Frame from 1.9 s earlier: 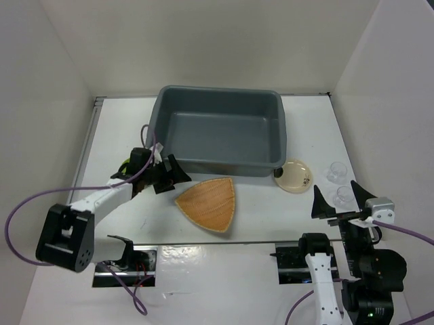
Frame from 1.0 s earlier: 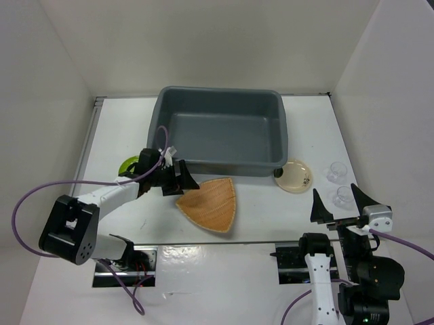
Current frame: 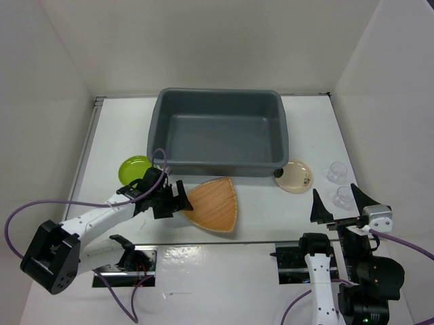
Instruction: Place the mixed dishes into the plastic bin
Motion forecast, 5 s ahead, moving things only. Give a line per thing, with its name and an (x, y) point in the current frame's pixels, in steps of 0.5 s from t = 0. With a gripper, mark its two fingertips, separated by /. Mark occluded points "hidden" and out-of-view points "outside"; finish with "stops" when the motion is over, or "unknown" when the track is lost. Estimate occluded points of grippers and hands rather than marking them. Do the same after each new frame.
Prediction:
triangular wicker plate: (210, 204) (211, 205) (216, 219) (224, 172) (227, 130) (227, 129) (228, 133) stops
robot's left gripper: (173, 215)/(192, 208) (183, 212)/(189, 210) (189, 210)/(190, 210) (193, 162)/(193, 162) (203, 121)/(204, 121) (212, 127)/(213, 126) (196, 130)/(215, 121) (96, 139)/(110, 117) (110, 188)/(112, 166) (126, 182)/(128, 161) (129, 178)/(131, 165)

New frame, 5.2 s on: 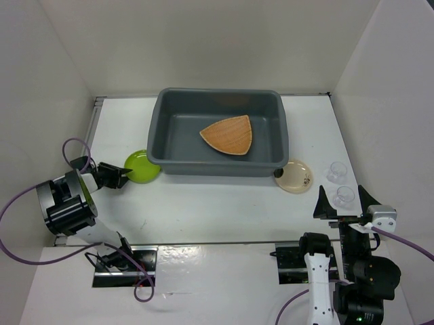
green round plate: (142, 167) (137, 164) (125, 129) (181, 91) (220, 127) (230, 132) (228, 135) stops
robot's left gripper: (130, 177)/(131, 170) (126, 178)/(126, 178) (119, 151)/(119, 151) (172, 99)/(172, 99) (205, 134)/(205, 134) (218, 136)/(218, 136) (210, 137)/(224, 126) (245, 146)/(264, 144) (200, 179)/(222, 175) (195, 172)/(216, 168) (193, 172)/(214, 169)
robot's right gripper: (323, 182)/(359, 182) (323, 182)/(359, 182) (323, 182)/(359, 182) (323, 182)/(359, 182) (323, 182)/(359, 182) (323, 182)/(359, 182) (323, 182)/(359, 182) (323, 182)/(360, 182) (318, 169)/(348, 156) (307, 194)/(321, 176) (294, 198)/(302, 182)

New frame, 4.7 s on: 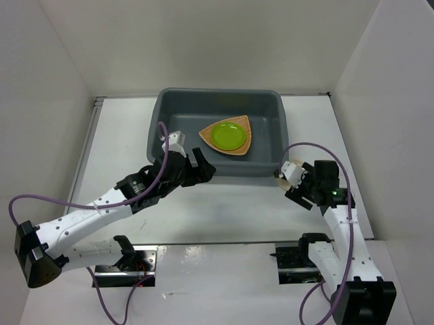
triangular wicker plate: (228, 135) (226, 133) (225, 129) (225, 128) (224, 127) (224, 127) (224, 127) (224, 127) (224, 127) (224, 130) (224, 133)
cream plate with dark patch: (293, 176) (293, 175) (294, 173) hidden (303, 160) (317, 135) hidden hidden hidden (226, 128) (226, 132)
robot's left gripper: (194, 172)/(215, 168) (193, 173)/(214, 168) (191, 173)/(213, 169) (190, 174)/(211, 169) (186, 172)/(208, 168) (185, 172)/(206, 167) (182, 174)/(203, 169) (172, 178)/(193, 171) (169, 178)/(190, 171) (161, 179)/(182, 170) (155, 179)/(176, 170)
robot's right gripper: (301, 197)/(313, 179) (291, 198)/(299, 182) (290, 189)/(294, 180) (293, 181)/(294, 181) (296, 168)/(296, 167) (310, 145)/(311, 145) (268, 123)/(268, 123) (225, 126)/(225, 126) (219, 137)/(219, 137) (221, 136)/(223, 128) (243, 146)/(243, 146)

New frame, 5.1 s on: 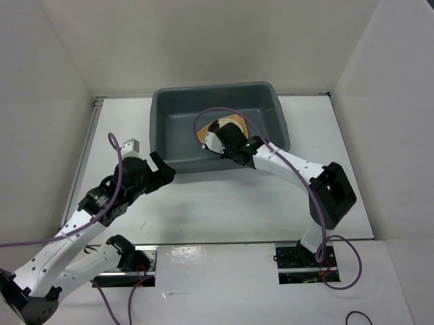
triangular wicker plate: (224, 133) (227, 145) stops
cream plate with dark patch: (226, 133) (230, 143) stops
clear cup: hidden (337, 172) hidden (337, 172) (337, 172) hidden hidden hidden (266, 132) stops
gray plastic bin: (218, 127) (222, 137) stops
robot's left gripper: (154, 179)/(174, 170) (151, 180)/(171, 170) (144, 182)/(164, 172) (144, 179)/(167, 173) (151, 179)/(175, 178) (150, 177)/(173, 177) (148, 178)/(171, 177) (145, 178)/(168, 178) (146, 178)/(169, 178) stops
robot's right gripper: (243, 148)/(243, 148) (242, 164)/(242, 164) (268, 149)/(275, 141) (329, 165)/(347, 162) (326, 174)/(340, 172) (326, 175)/(329, 174) (320, 124)/(320, 124) (265, 129)/(265, 129) (262, 133)/(262, 133) (257, 134)/(261, 129) (276, 104)/(293, 92)

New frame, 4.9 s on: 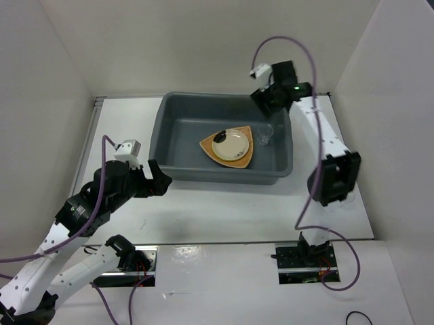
clear cup: (343, 196) (343, 196) hidden hidden hidden hidden (279, 146) (269, 154) (266, 155) (268, 152) (269, 150)
robot's right gripper: (265, 111)/(280, 99) (334, 160)/(358, 154) (332, 195)/(352, 189) (329, 203)/(346, 196) (335, 201)/(335, 201) (322, 134)/(322, 134) (275, 147)/(275, 147) (258, 159)/(258, 159) (261, 161)/(261, 160) (260, 160)/(272, 150) (280, 139)/(303, 126)

